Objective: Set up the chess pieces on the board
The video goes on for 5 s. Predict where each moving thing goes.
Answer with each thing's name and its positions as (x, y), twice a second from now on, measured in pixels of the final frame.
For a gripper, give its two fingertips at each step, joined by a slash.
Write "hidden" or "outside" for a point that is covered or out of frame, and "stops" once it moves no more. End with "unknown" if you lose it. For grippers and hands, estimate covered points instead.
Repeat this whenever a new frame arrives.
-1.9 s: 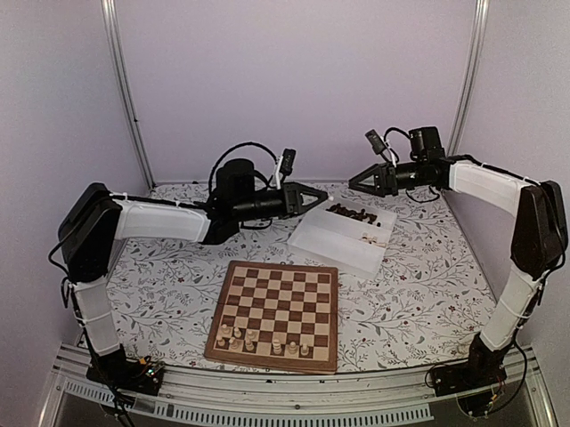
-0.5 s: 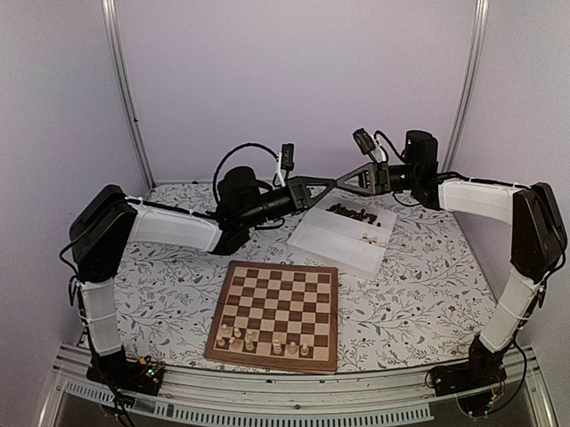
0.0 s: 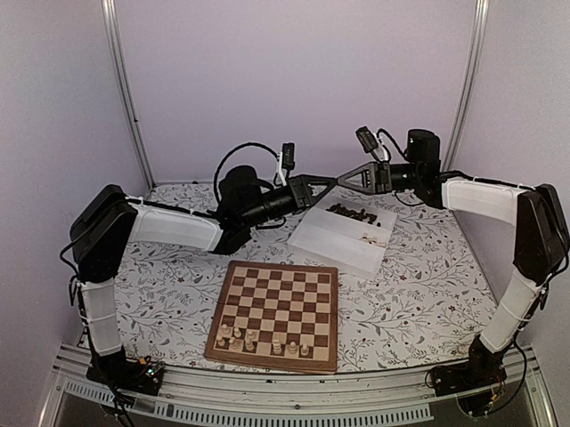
light wooden pawn: (338, 181) (347, 187) (332, 251) (322, 310) (320, 332) (322, 339) stops
robot's left gripper: (333, 185)/(336, 182) (299, 174)/(306, 173) (262, 195)/(273, 195) (253, 221)/(264, 221) (249, 221)/(259, 220) (245, 224)/(256, 223) (246, 226)/(256, 224) (248, 225)/(258, 224) (280, 179)/(293, 183) (290, 198)/(302, 202) (291, 200)/(303, 204)
robot's right gripper: (339, 182)/(338, 182) (352, 186)/(352, 185) (333, 253)/(332, 250) (324, 312)/(323, 308) (320, 337)/(318, 333) (322, 342)/(321, 338) (322, 342)/(320, 337) (316, 324)/(312, 311) (370, 216)/(373, 209) (367, 233)/(370, 230) (363, 235)/(369, 232)

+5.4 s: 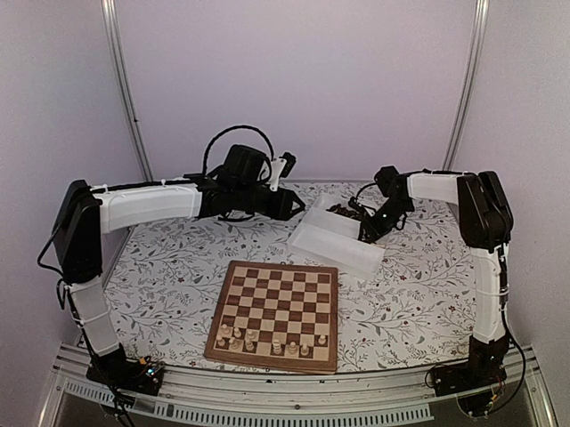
light wooden rook: hidden hidden (355, 234) (352, 216) (351, 218) (351, 217) (353, 217) (357, 217) (357, 217) (347, 206) (334, 236)
robot's left gripper: (292, 204)/(304, 208) (293, 205)/(304, 209) (294, 208)/(305, 211) (307, 210)/(318, 211) (330, 215)/(340, 212) (342, 219)/(349, 214) (349, 218)/(351, 217) (351, 216)/(353, 214) (352, 216)/(354, 214) (340, 207)/(342, 205) (331, 225)/(334, 227)
robot's right gripper: (361, 243)/(367, 239) (359, 240)/(362, 238) (357, 235)/(359, 234) (356, 222)/(358, 220) (354, 221)/(356, 219) (353, 220)/(355, 218) (354, 221)/(356, 219) (360, 228)/(365, 222) (359, 226)/(361, 224) (368, 224)/(370, 222) (370, 223)/(371, 222)

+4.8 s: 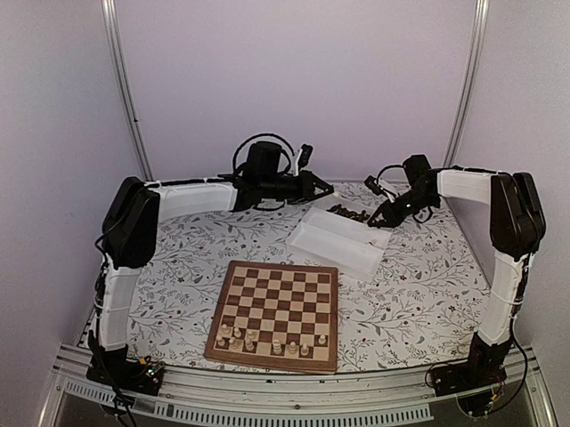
light wooden rook: (335, 193) (334, 286) hidden hidden hidden hidden (320, 352) stops
light wooden pawn: (369, 224) (369, 224) (369, 228) (369, 228) (369, 228) (369, 228) hidden (365, 194) stops
robot's left gripper: (330, 192)/(333, 191) (331, 277)/(334, 281) (321, 336)/(323, 341) (322, 347)/(324, 352) (322, 349)/(323, 354) (322, 346)/(325, 357) (341, 265)/(349, 279) (342, 194)/(353, 199) (358, 196)/(365, 200) stops
robot's right gripper: (370, 224)/(371, 222) (369, 224)/(371, 222) (370, 227)/(371, 226) (370, 228)/(371, 226) (370, 228)/(371, 226) (370, 228)/(371, 226) (366, 217)/(367, 216) (367, 196)/(367, 196) stops

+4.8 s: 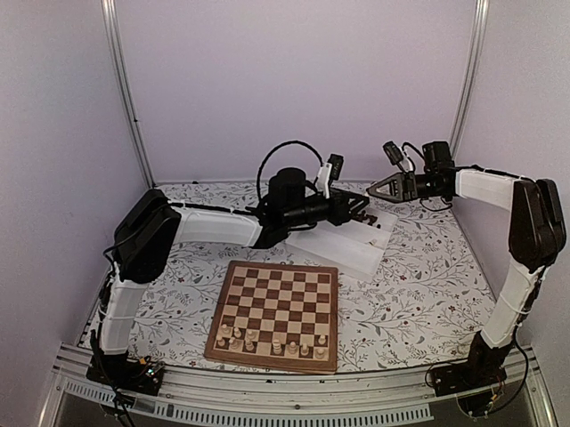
light wooden pawn: (367, 193) (369, 192) (369, 191) (361, 194) (331, 211) (298, 273) (284, 303) (275, 320) (266, 336) stops
robot's left gripper: (360, 197)/(367, 199) (366, 195)/(370, 196) (366, 196)/(368, 196) (354, 198)/(356, 199) (329, 216)/(331, 217) (286, 274)/(288, 276) (267, 319)/(269, 320) (253, 336)/(254, 338) (259, 337)/(260, 339) (264, 332)/(268, 337) (263, 330)/(271, 341)
robot's right gripper: (370, 192)/(369, 192) (371, 191)/(370, 192) (372, 190)/(371, 192) (375, 199)/(375, 200) (379, 208)/(381, 208) (380, 215)/(381, 216) stops

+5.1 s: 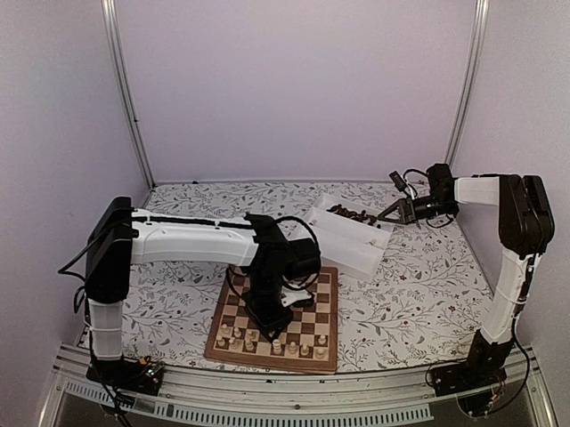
robot's left gripper: (265, 333)/(273, 343) (267, 336)/(271, 342) (262, 336)/(266, 343) (278, 308)/(286, 319) (276, 192)/(303, 217) (269, 189)/(289, 194) (278, 214)/(297, 219) (279, 213)/(297, 217) (278, 216)/(296, 220) (280, 218)/(297, 222) (282, 221)/(300, 225)
robot's right gripper: (380, 218)/(381, 218) (380, 218)/(381, 218) (380, 218)/(381, 218) (384, 199)/(388, 199) (390, 154)/(396, 147) (367, 203)/(371, 200) (372, 230)/(375, 226) (371, 237)/(372, 231) (372, 243)/(372, 234) (376, 247)/(375, 239) (371, 241)/(371, 237)

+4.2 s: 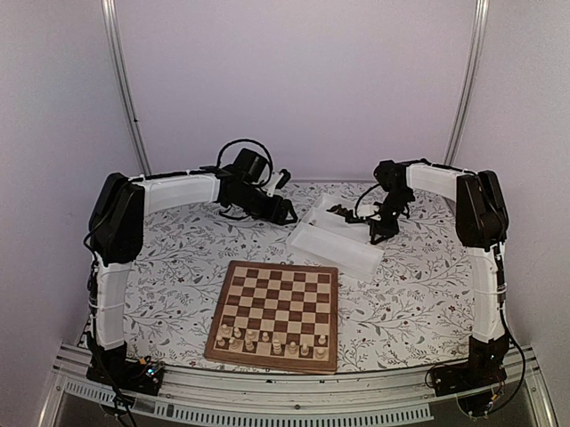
light wooden pawn: (372, 242) (372, 241) (371, 241) (371, 240) (368, 229) (362, 217) (336, 260) (313, 299) stops
robot's left gripper: (278, 217)/(296, 221) (281, 219)/(299, 222) (283, 222)/(301, 225) (289, 218)/(308, 222) (307, 214)/(325, 219) (325, 217)/(343, 219) (276, 223)/(295, 223) (246, 240)/(267, 243) (264, 258)/(279, 272) (277, 271)/(286, 286) (300, 281)/(307, 298)
robot's right gripper: (374, 244)/(373, 236) (375, 247)/(374, 240) (371, 236)/(372, 233) (373, 242)/(374, 239) (370, 230)/(371, 228) (364, 216)/(364, 215) (338, 262)/(338, 259) (314, 302)/(313, 299) (318, 305)/(316, 295) (333, 293)/(331, 284) (356, 249)/(357, 239)

